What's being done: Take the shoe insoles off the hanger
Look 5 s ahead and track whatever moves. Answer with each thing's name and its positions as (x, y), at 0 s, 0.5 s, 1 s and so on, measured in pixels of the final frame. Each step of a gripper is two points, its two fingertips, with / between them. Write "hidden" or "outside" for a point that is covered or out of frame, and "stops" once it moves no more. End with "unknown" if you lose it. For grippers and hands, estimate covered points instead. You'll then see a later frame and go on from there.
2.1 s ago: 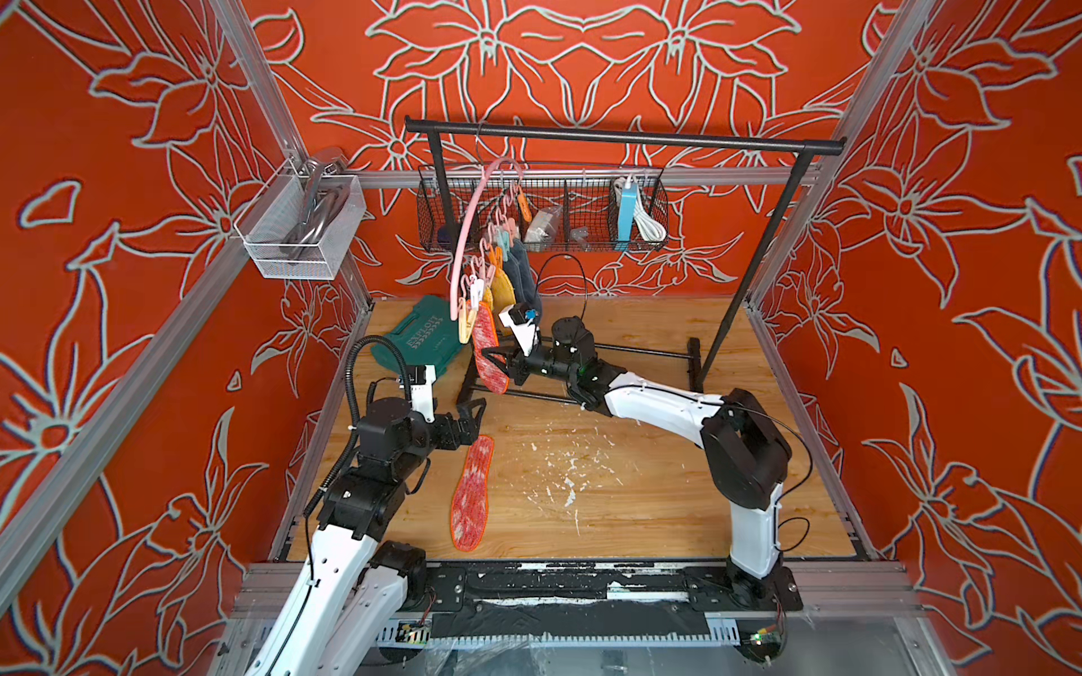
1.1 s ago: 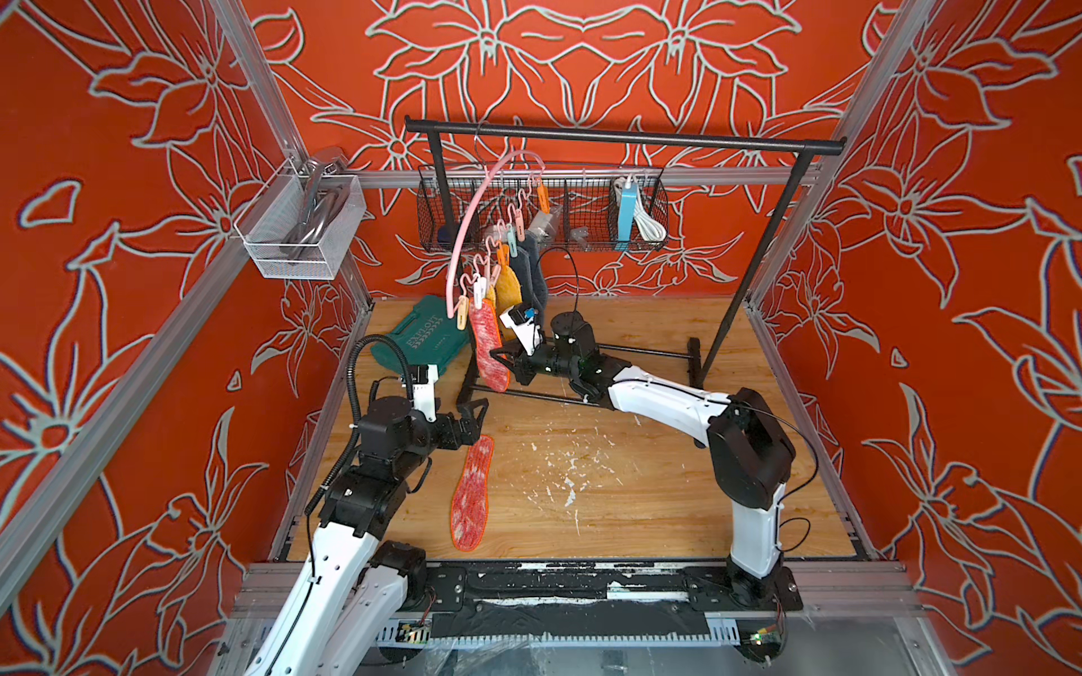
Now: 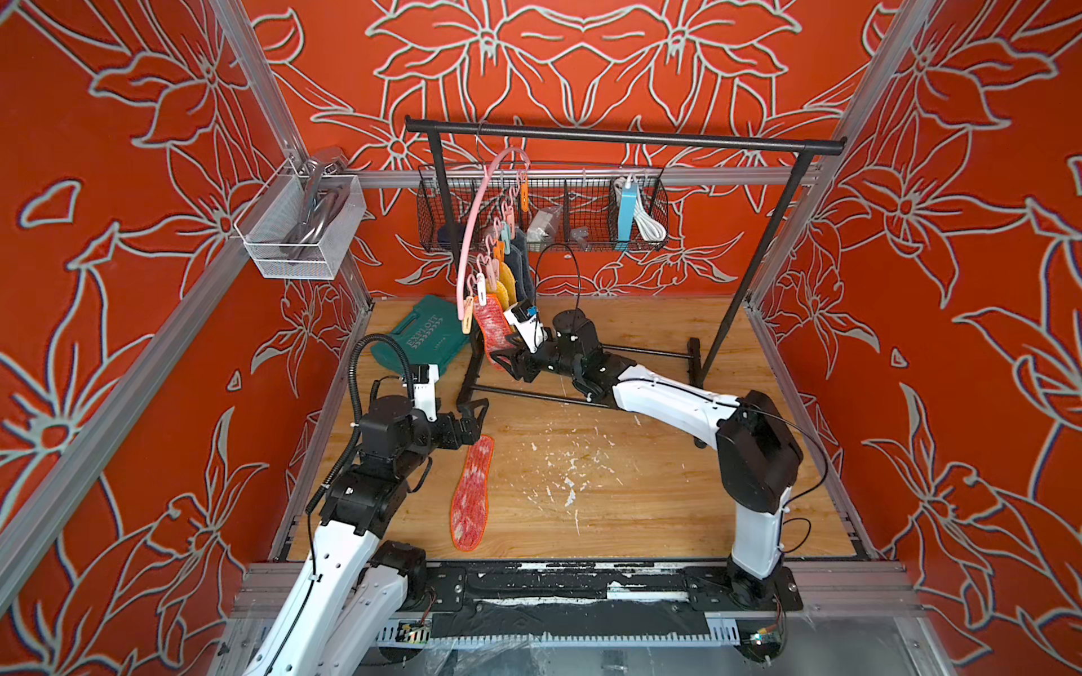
red patterned insole: (497, 333) (489, 332) (483, 331) (479, 335) (486, 340) (501, 344) (495, 351) (485, 356) (481, 360) (484, 367) (487, 374)
yellow insole: (495, 301) (494, 303) (491, 300) (487, 300) (480, 313) (474, 323) (479, 315) (481, 315) (479, 313) (482, 316) (500, 316)
robot's left gripper: (441, 400)/(483, 402) (441, 401)/(483, 402) (441, 401)/(483, 402) (441, 400)/(483, 402) (445, 402)/(486, 405) (460, 401)/(498, 408) (467, 401)/(501, 409) (480, 403)/(481, 403) stops
robot's right gripper: (491, 353)/(506, 338) (494, 347)/(511, 330) (484, 340)/(495, 327) (480, 337)/(480, 337) (494, 338)/(494, 337) (503, 330)/(503, 330) (501, 336)/(501, 336) (490, 346)/(492, 346) (489, 318)/(506, 310) (478, 300)/(499, 289) (467, 291)/(485, 283)

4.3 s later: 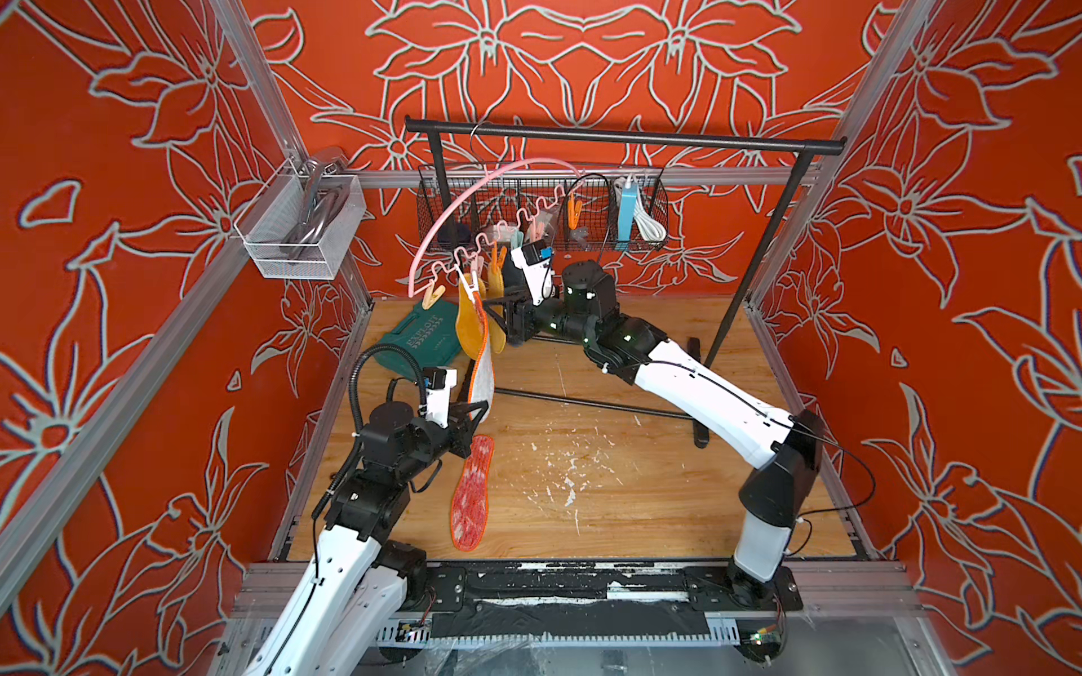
red patterned insole: (484, 363) (485, 372) (489, 378) (492, 384) (502, 388) (512, 399) (525, 420) (547, 455) (563, 491) (561, 497) (550, 497)
yellow insole: (472, 316) (499, 316) (501, 316) (504, 316) (503, 318) (494, 317) (495, 317) (493, 318) stops
robot's left gripper: (483, 404)/(484, 404) (483, 408)/(485, 408) (482, 411)/(484, 412) (485, 420)/(487, 421) (484, 431)/(486, 432) (486, 438)/(488, 439) (498, 451)/(499, 453) (503, 469)/(504, 471) (507, 504)/(507, 507) (507, 504)/(508, 506) (506, 482)/(512, 523)
robot's right gripper: (483, 304)/(504, 293) (468, 294)/(489, 284) (472, 288)/(480, 285) (471, 288)/(479, 285) (469, 290)/(482, 285) (485, 313)/(506, 304) (537, 358)/(559, 344) (597, 438)/(614, 402) (618, 495)/(622, 447) (601, 501)/(598, 477) (592, 484)/(592, 482)

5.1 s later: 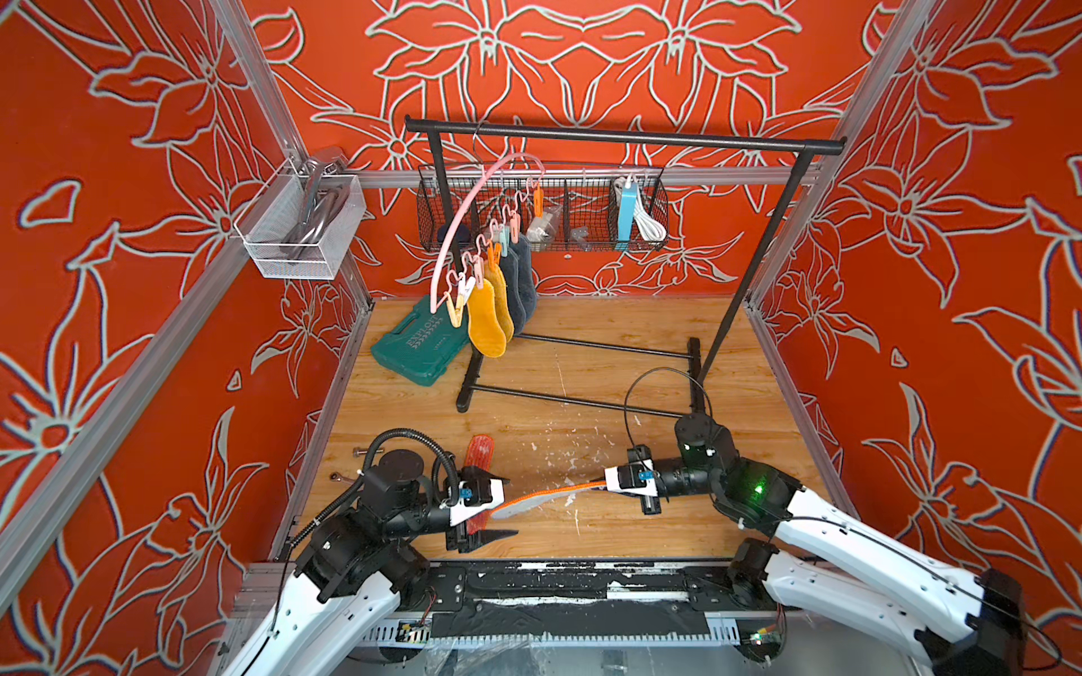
red patterned insole: (548, 497) (571, 548) (560, 568) (558, 575) (566, 529) (542, 496) (527, 492) (520, 487) (519, 485) (516, 485) (508, 483)
robot's left gripper: (510, 482)/(515, 527) (541, 488)/(538, 532) (562, 522)/(557, 547) (560, 548)/(559, 551) (562, 524)/(562, 525) (543, 483)/(544, 484) (523, 472)/(525, 472) (501, 471)/(517, 471) (485, 447)/(510, 447) (452, 442)/(483, 436) (447, 449)/(477, 441)
robot's right gripper: (592, 487)/(592, 485) (607, 517)/(606, 515) (590, 522)/(589, 520) (582, 517)/(580, 513) (576, 497)/(567, 443) (602, 439)/(635, 401) (583, 442)/(616, 419) (566, 463)/(589, 456) (549, 485)/(567, 480) (522, 499)/(536, 495) (515, 498)/(528, 495)

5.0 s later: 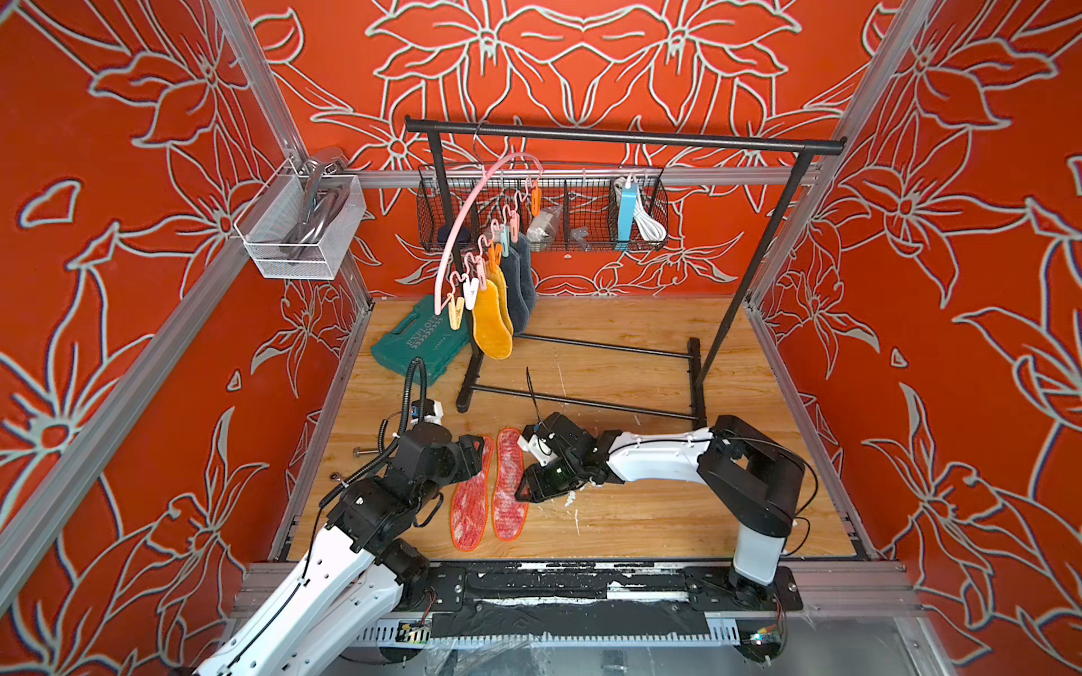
yellow insole: (492, 318) (490, 316) (492, 318) (492, 318) (491, 319) (493, 318) (487, 317) (480, 315) (482, 316) (503, 327) (532, 340)
robot's left gripper: (447, 449)/(478, 441) (448, 451)/(479, 443) (451, 451)/(485, 442) (446, 447)/(478, 425) (449, 444)/(473, 418) (454, 452)/(476, 426) (457, 458)/(478, 432) (459, 461)/(480, 435) (460, 461)/(479, 435) (459, 455)/(478, 430) (473, 442)/(490, 423)
robot's right gripper: (516, 498)/(529, 495) (510, 498)/(524, 493) (527, 464)/(545, 447) (518, 414)/(540, 382) (496, 359)/(516, 328) (487, 337)/(507, 309) (477, 340)/(492, 315) (473, 343)/(485, 324) (483, 336)/(488, 330) (505, 344)/(506, 343) (537, 353)/(538, 352)

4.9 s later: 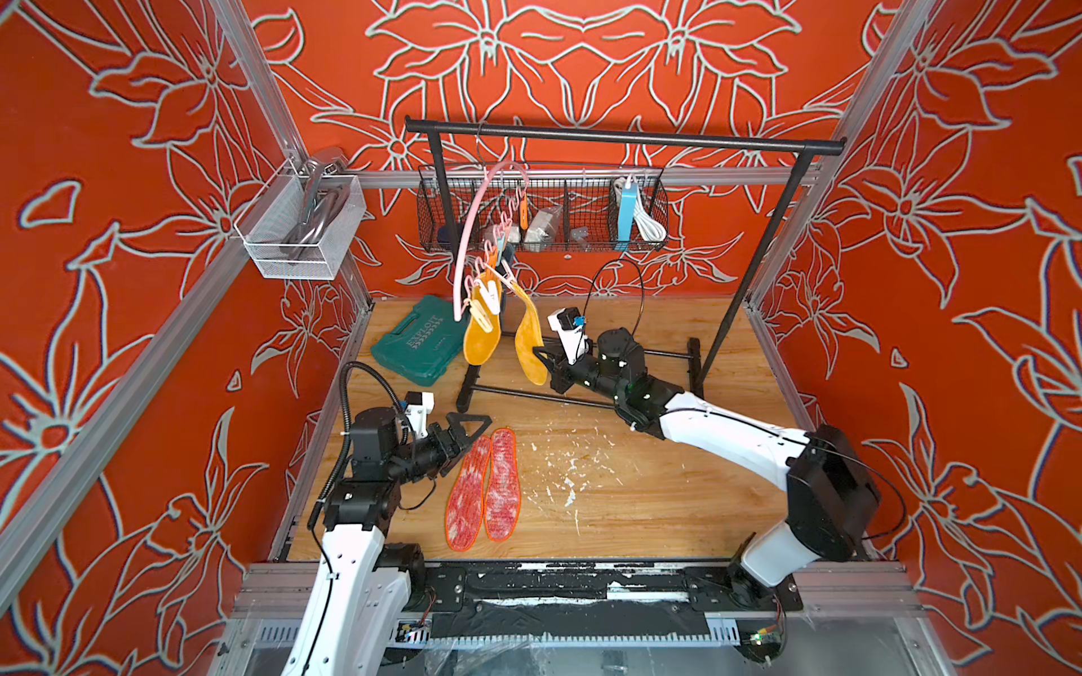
yellow insole: (529, 338) (549, 352) (558, 363) (558, 372) (558, 372) (556, 379) (554, 383) (553, 387) (550, 407) (544, 431) (539, 443)
pink clip hanger: (490, 237) (516, 245) (531, 248) (543, 248) (541, 248) (543, 248) (540, 250) (540, 250) (539, 250) (539, 244) (536, 241)
robot's left gripper: (471, 443)/(487, 422) (496, 433)/(513, 422) (536, 430)/(550, 428) (563, 423)/(567, 424) (566, 422)/(567, 422) (564, 432)/(565, 432) (562, 441)/(562, 442) (561, 445)/(562, 445) (559, 452)/(560, 452) (550, 477)/(550, 477) (547, 481)/(547, 481)
robot's right gripper: (534, 349)/(535, 348) (555, 369)/(556, 369) (565, 383)/(566, 383) (565, 391)/(565, 390) (566, 386)/(576, 379) (560, 345)/(574, 338) (549, 324)/(556, 319) (535, 303)/(540, 302) (533, 295)/(535, 295) (530, 297)/(537, 297) (549, 338)/(561, 338)

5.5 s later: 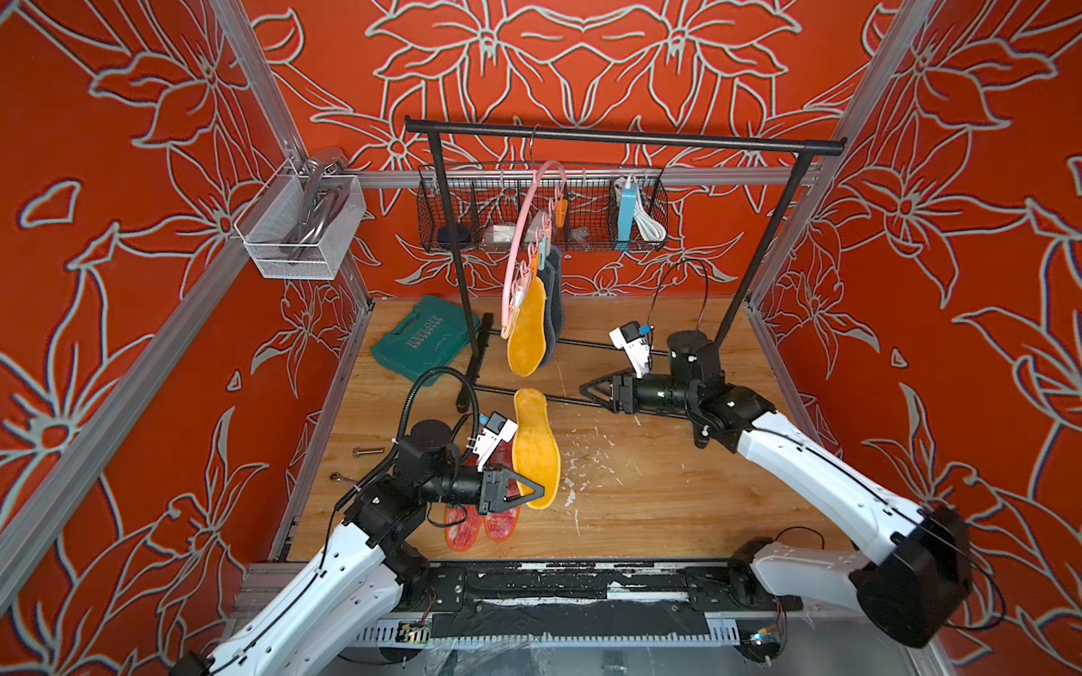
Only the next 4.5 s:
yellow insole: (536, 450) (548, 466) (555, 463) (561, 458) (567, 463) (563, 476) (549, 485) (544, 485) stops
robot's left gripper: (540, 490)/(541, 491) (546, 513)/(546, 514) (551, 512)/(552, 513) (552, 511)/(553, 512) (516, 479)/(541, 495) (464, 458)/(508, 465) stops
robot's right gripper: (580, 389)/(591, 385) (584, 444)/(591, 442) (559, 463)/(562, 459) (552, 461)/(553, 460) (564, 463)/(565, 462) (556, 482)/(559, 481) (541, 485)/(550, 482) (542, 481)/(547, 480) (537, 479)/(544, 479) (532, 479)/(543, 479)

